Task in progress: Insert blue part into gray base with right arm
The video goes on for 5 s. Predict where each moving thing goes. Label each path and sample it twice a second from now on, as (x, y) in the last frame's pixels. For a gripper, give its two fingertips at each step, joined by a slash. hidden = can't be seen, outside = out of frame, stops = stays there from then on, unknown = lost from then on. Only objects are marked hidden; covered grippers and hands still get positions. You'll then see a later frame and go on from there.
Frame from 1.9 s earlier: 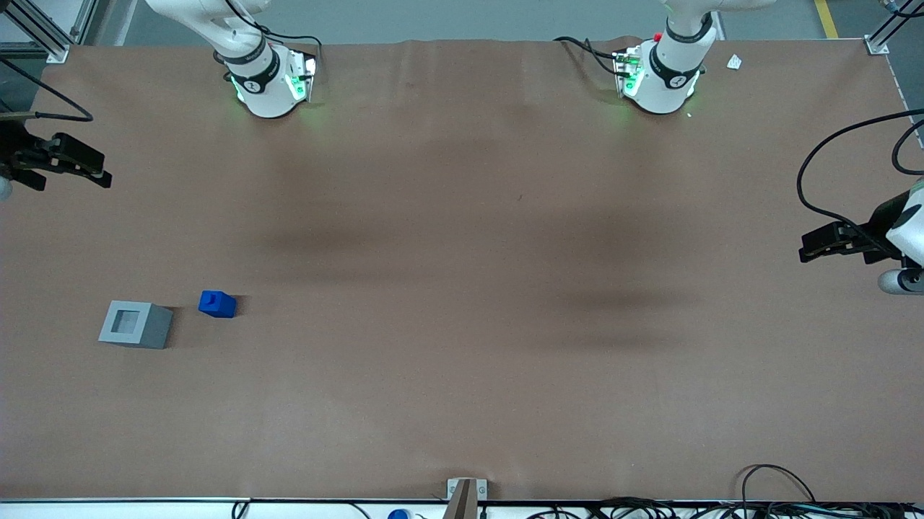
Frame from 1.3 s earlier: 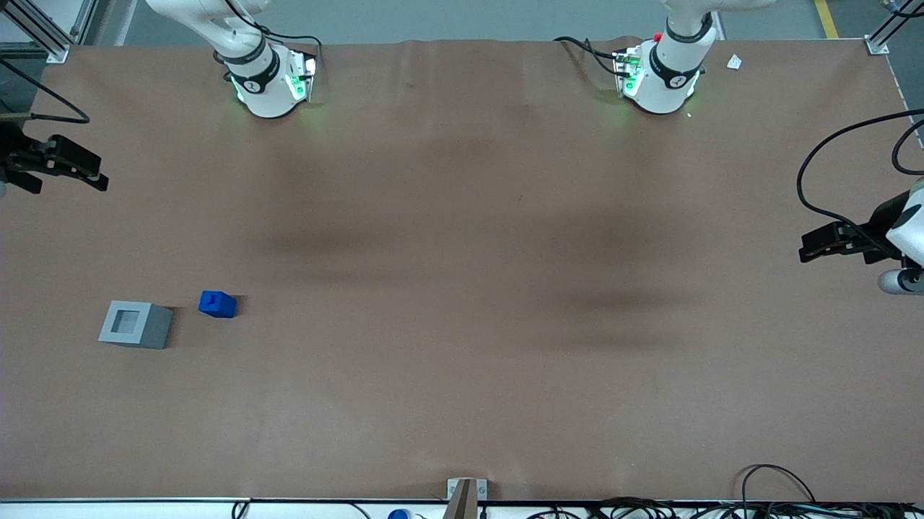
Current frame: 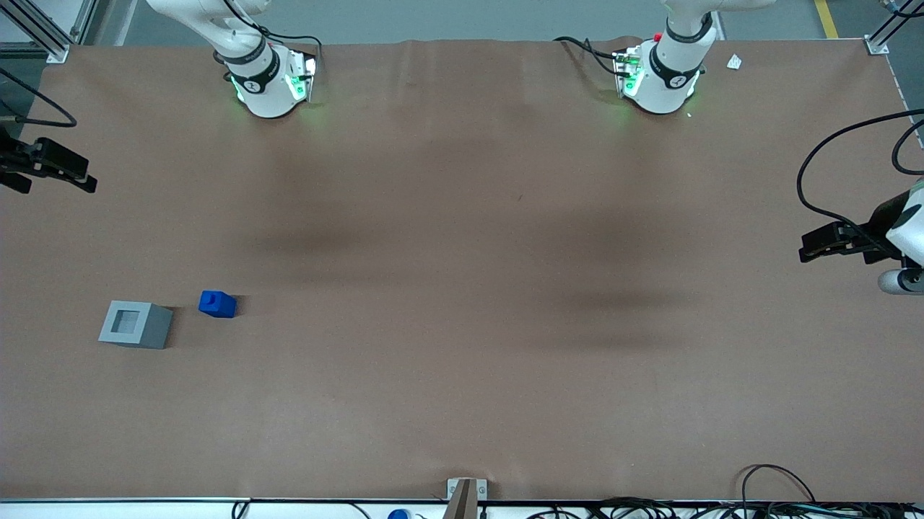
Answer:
gripper: (34, 188)/(93, 187) (33, 191)/(92, 190) (41, 199)/(100, 198) (56, 231)/(111, 230) (99, 268)/(147, 266) (146, 290)/(189, 287) (156, 289)/(198, 287) (174, 296)/(213, 294) (182, 305)/(219, 306) (190, 305)/(225, 306) (195, 302)/(227, 303)

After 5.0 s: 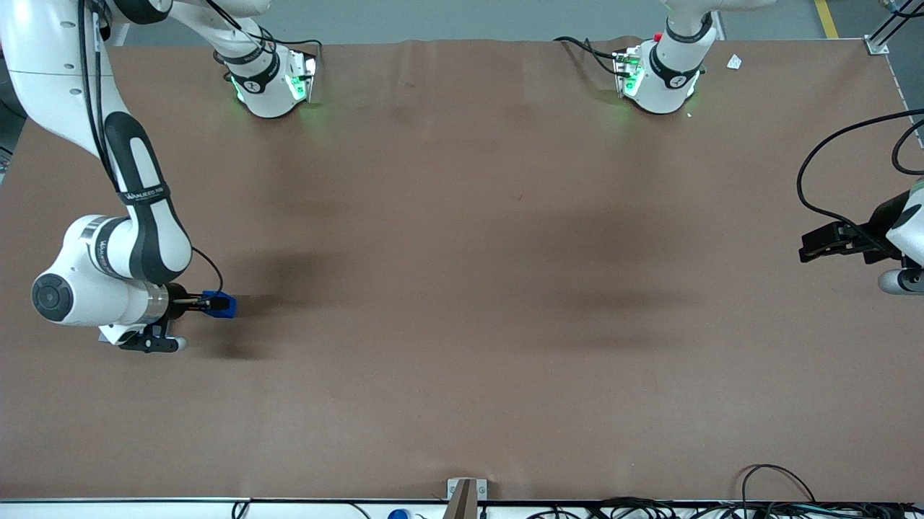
blue block: (217, 304) (217, 304) (216, 304) (215, 304) (207, 310) (167, 316) (139, 311) (120, 310) (118, 312) stops
gripper: (195, 302)/(227, 303) (197, 303)/(225, 304) (198, 302)/(223, 303) (201, 302)/(221, 303) (192, 308)/(212, 308) (152, 314)/(174, 315) (117, 309)/(140, 312) (102, 305)/(124, 308) (103, 308)/(125, 311) (98, 314)/(121, 316) (98, 316)/(120, 319)

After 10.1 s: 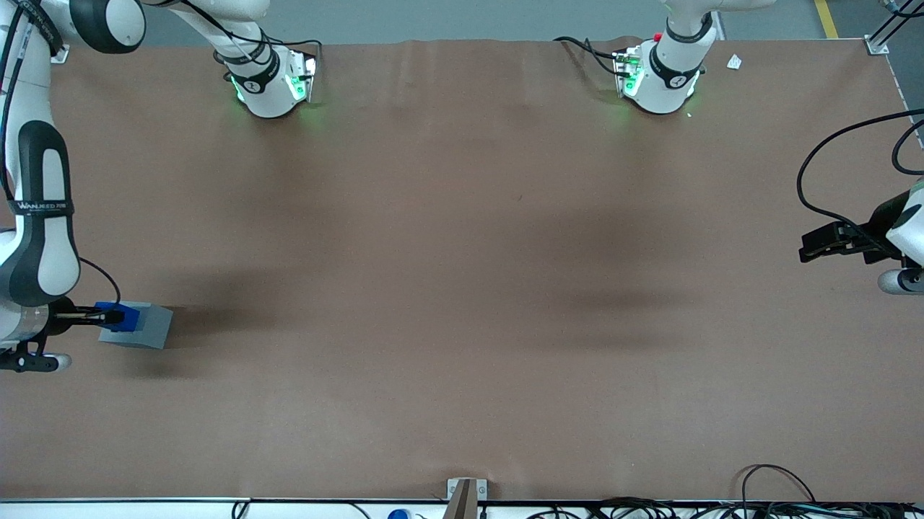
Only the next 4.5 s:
gripper: (100, 315)/(122, 316) (100, 315)/(122, 316) (104, 314)/(125, 315) (94, 312)/(133, 314) (67, 309)/(115, 308) (17, 281)/(71, 277) (29, 225)/(83, 223) (47, 183)/(101, 182) (51, 177)/(107, 176) (34, 176)/(91, 175)

